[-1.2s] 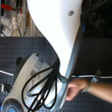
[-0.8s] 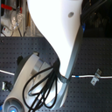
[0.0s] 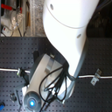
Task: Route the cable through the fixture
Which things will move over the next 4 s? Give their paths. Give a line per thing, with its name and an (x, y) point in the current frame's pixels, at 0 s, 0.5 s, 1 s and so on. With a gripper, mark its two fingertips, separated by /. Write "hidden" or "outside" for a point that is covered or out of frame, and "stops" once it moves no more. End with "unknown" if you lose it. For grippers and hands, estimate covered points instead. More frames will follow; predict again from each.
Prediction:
white cable: (56, 75) (56, 74) (56, 73) (56, 73) (56, 72) (56, 71) (56, 71) (56, 70) (56, 70)
robot gripper: (42, 72)/(45, 74) (40, 69)/(42, 71) (38, 67)/(40, 70) (38, 64)/(39, 67) (38, 62)/(38, 65) (37, 60)/(37, 63) (35, 58)/(36, 61) (34, 56)/(35, 59) (33, 54)/(33, 57)

